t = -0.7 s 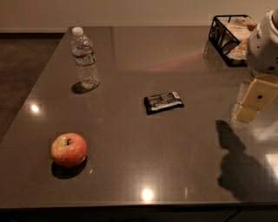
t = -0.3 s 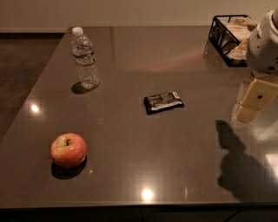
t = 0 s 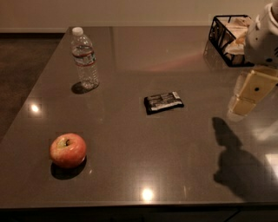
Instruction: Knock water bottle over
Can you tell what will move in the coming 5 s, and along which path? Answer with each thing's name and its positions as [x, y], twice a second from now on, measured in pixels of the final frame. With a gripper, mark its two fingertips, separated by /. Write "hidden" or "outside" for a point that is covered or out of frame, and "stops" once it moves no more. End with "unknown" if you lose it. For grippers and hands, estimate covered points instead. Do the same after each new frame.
robot gripper with yellow fingers: [233, 119]/[232, 103] [209, 99]/[209, 84] [185, 83]/[186, 68] [159, 77]/[160, 63] [137, 72]/[140, 58] [119, 68]/[124, 54] [104, 66]/[112, 51] [91, 66]/[101, 50] [79, 64]/[90, 48] [69, 63]/[81, 47] [69, 61]/[78, 49]

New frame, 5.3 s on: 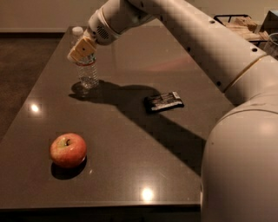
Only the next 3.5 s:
clear plastic water bottle: [85, 59] [92, 55] [104, 49] [114, 52] [118, 59] [119, 65] [121, 72] [122, 77]
robot gripper with yellow fingers: [71, 59]/[77, 50] [78, 53]/[83, 45] [89, 46]/[93, 39] [100, 54]/[103, 46] [106, 64]/[107, 55] [109, 74]/[110, 63] [112, 84]/[112, 72] [115, 91]/[114, 78]

